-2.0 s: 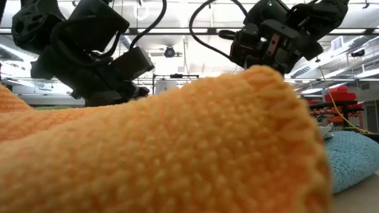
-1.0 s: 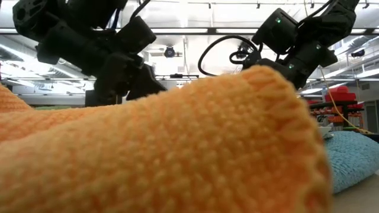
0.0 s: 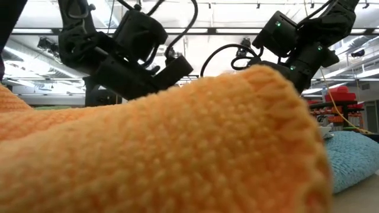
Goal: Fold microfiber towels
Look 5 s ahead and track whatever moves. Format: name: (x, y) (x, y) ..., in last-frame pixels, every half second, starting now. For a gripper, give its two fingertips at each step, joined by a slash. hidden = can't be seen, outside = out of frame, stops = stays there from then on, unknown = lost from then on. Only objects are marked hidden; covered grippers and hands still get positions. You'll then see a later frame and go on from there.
robot's left gripper: (209, 128)/(209, 128) (205, 133)/(205, 133) (203, 135)/(204, 135) (203, 135)/(203, 136) (202, 137)/(202, 137) (201, 138)/(201, 138) (202, 138)/(202, 139) (204, 122)/(205, 128) (214, 109)/(214, 119) (222, 123)/(218, 140) (225, 126)/(219, 146)
robot's right gripper: (252, 134)/(252, 134) (255, 131)/(258, 137) (242, 83)/(242, 88) (219, 110)/(221, 110) (245, 138)/(246, 135) (258, 142)/(258, 138) (264, 144)/(266, 139) (266, 144)/(270, 140) (261, 142)/(266, 139) (259, 141)/(265, 139) (256, 141)/(263, 139)

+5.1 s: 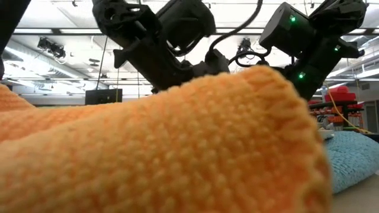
robot's left gripper: (223, 130)/(217, 148) (221, 130)/(212, 147) (215, 133)/(207, 146) (212, 137)/(209, 141) (215, 132)/(213, 135) (212, 116)/(211, 118) (206, 119)/(206, 121) stops
robot's right gripper: (255, 140)/(262, 139) (254, 140)/(261, 139) (254, 139)/(261, 139) (249, 135)/(255, 135) (257, 103)/(259, 103) (240, 90)/(240, 89) (227, 113)/(233, 105) (234, 131)/(237, 123) (210, 103)/(219, 97) (218, 131)/(228, 119) (229, 137)/(235, 125)

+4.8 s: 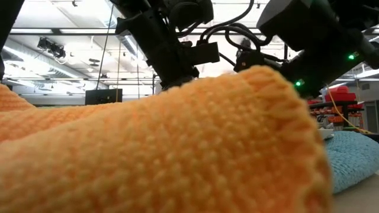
robot's left gripper: (206, 120)/(206, 121) (204, 120)/(204, 122) (204, 116)/(201, 124) (220, 115)/(219, 129) (224, 120)/(222, 135) (228, 115)/(224, 137) (219, 125)/(215, 141) (217, 129)/(214, 139) (218, 127)/(214, 140) (222, 127)/(221, 129) (224, 103)/(225, 106)
robot's right gripper: (228, 137)/(236, 124) (235, 130)/(238, 122) (238, 132)/(238, 130) (237, 132)/(238, 131) (235, 132)/(236, 131) (235, 133)/(236, 131) (235, 132)/(235, 131) (235, 127)/(236, 126) (236, 114)/(236, 112) (240, 118)/(240, 114) (277, 85)/(278, 82)

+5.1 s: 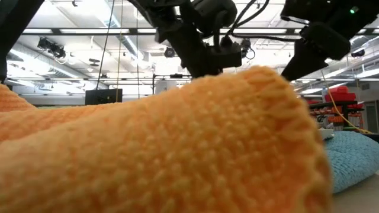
pink microfiber towel: hidden (240, 101) (238, 102) (241, 96) (243, 91) (245, 89) (245, 91) (246, 91) (246, 91) (246, 91) (249, 94)
robot's left gripper: (224, 100)/(224, 102) (218, 87)/(218, 89) (221, 85)/(221, 87) (238, 76)/(237, 79) (240, 68)/(240, 70) (237, 68)/(237, 70) (231, 79)/(231, 80) (236, 75)/(237, 76) (237, 75)/(238, 76) (235, 78)/(236, 79) (232, 86)/(233, 91)
robot's right gripper: (278, 85)/(279, 82) (283, 93)/(285, 89) (272, 62)/(276, 60) (276, 49)/(281, 49) (269, 60)/(276, 59) (244, 51)/(250, 48) (239, 70)/(245, 61) (237, 75)/(244, 65) (238, 78)/(243, 69) (243, 74)/(243, 72) (248, 77)/(248, 76)

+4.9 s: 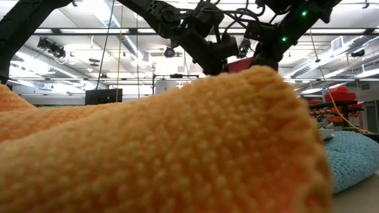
pink microfiber towel: (248, 93) (259, 99) (263, 100) (260, 100) hidden hidden hidden hidden hidden hidden hidden
robot's left gripper: (233, 84)/(233, 88) (222, 101)/(224, 106) (218, 96)/(219, 99) (203, 89)/(204, 91) (184, 84)/(185, 85) (169, 83)/(169, 84) (165, 89)/(165, 89) (167, 87)/(166, 88) (167, 87)/(166, 88) (166, 88)/(166, 89) (165, 89)/(165, 90)
robot's right gripper: (247, 75)/(247, 74) (260, 86)/(260, 85) (271, 88)/(271, 88) (266, 90)/(266, 89) (267, 91)/(267, 90) (262, 99)/(262, 97) (260, 107)/(260, 106) (265, 106)/(265, 105) (270, 106)/(270, 105) (270, 110)/(270, 108) (272, 116)/(272, 115)

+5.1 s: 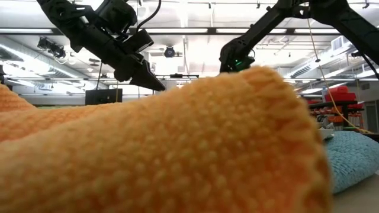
pink microfiber towel: hidden hidden hidden hidden (272, 92) (283, 83) (293, 96) (303, 110) (282, 104) (283, 96) (292, 110)
robot's left gripper: (165, 89)/(165, 90) (165, 89)/(165, 90) (165, 89)/(165, 90) (165, 90)/(164, 91) (165, 90)/(164, 91) (167, 84)/(165, 84) (167, 67)/(163, 66) (171, 40)/(167, 37) (168, 44)/(166, 42) (170, 49)/(168, 47) (170, 48)/(168, 47)
robot's right gripper: (275, 118)/(275, 116) (275, 108)/(275, 106) (274, 112)/(274, 110) (274, 101)/(273, 100) (272, 78)/(269, 78) (294, 70)/(290, 72) (320, 98)/(316, 102) (316, 128)/(314, 130) (274, 91)/(274, 95) (294, 82)/(294, 88) (296, 120)/(297, 125)

